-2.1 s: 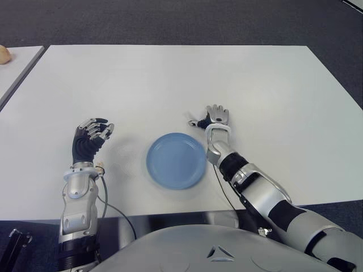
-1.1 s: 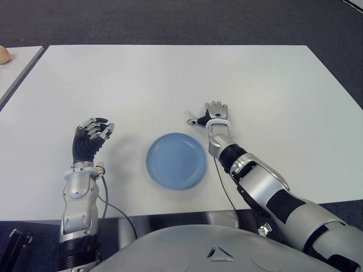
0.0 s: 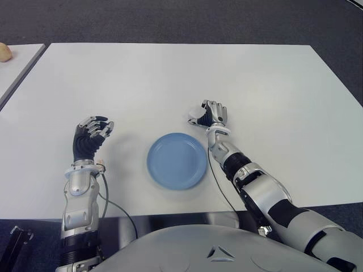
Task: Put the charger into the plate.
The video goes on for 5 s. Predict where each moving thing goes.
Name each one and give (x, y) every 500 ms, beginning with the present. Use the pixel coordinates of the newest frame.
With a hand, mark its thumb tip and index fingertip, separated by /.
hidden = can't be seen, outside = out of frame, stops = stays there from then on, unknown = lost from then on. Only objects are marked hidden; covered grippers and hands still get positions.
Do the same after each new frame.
white charger: (197, 114) (197, 114) (200, 114) (201, 108) (199, 111) (192, 128) (187, 148) (182, 160) (184, 163) (187, 165) (185, 167)
right robot hand: (188, 121)/(202, 105) (188, 121)/(202, 107) (190, 121)/(204, 107) (190, 115)/(206, 99) (186, 119)/(203, 99) (180, 138)/(194, 115) (177, 158)/(186, 136) (174, 169)/(180, 147) (176, 168)/(178, 139) (177, 167)/(175, 130) (176, 167)/(173, 126)

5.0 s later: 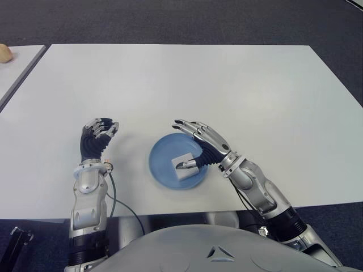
left robot hand: (117, 123)/(112, 120) (126, 124)/(121, 121) (134, 125)/(129, 121) (141, 126)/(137, 122) (143, 126)/(139, 122) (145, 127)/(140, 123) (146, 127)/(141, 123) (147, 125)/(143, 121) (146, 123)/(142, 120) (145, 120)/(141, 117) (143, 120)/(140, 116)
right robot hand: (176, 167)/(173, 126) (184, 156)/(184, 110) (202, 139)/(213, 105) (220, 121)/(242, 100) (220, 127)/(236, 112) (221, 132)/(230, 124) (218, 135)/(227, 129) (216, 134)/(225, 128) (214, 131)/(223, 125) stops

